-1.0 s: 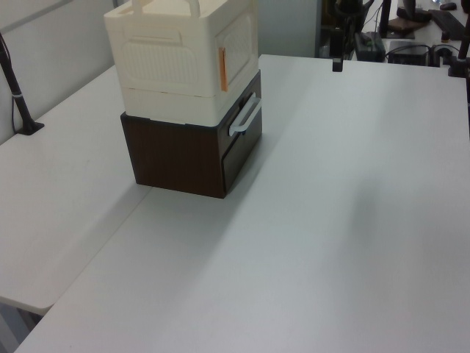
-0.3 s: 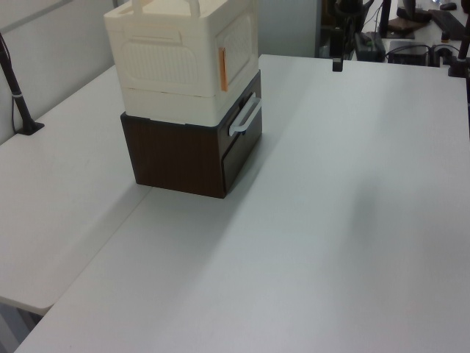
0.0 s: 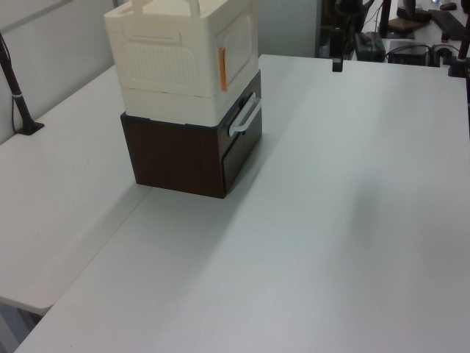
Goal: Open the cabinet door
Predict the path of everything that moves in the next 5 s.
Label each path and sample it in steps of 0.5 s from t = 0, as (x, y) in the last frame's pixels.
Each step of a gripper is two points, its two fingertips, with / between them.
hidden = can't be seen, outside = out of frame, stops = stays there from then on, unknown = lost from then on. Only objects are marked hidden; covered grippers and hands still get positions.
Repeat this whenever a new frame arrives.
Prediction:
cream cabinet door with orange handle: (236, 51) (236, 51) (236, 51) (236, 51) (236, 51) (235, 51) (237, 51) (242, 51) (260, 52) (276, 50) (285, 47)
gripper: (346, 54)/(338, 71) (324, 54)/(317, 70) (276, 58)/(266, 74) (245, 53)/(232, 66) (235, 55)/(223, 70) (227, 54)/(219, 66) (224, 60)/(221, 65) (238, 65)/(236, 68) (284, 59)/(276, 74) (320, 8)/(314, 27) (299, 6)/(292, 22)

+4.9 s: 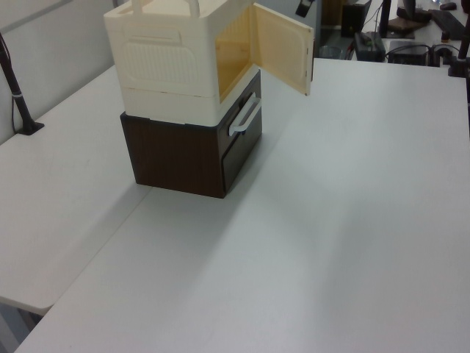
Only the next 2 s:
cream cabinet door with orange handle: (283, 48) (288, 46) (302, 35) (303, 32) (301, 37)
gripper: outside/(301, 15) (288, 31)/(282, 49) (312, 31)/(304, 48) (324, 49)/(317, 66) (337, 58)/(329, 74)

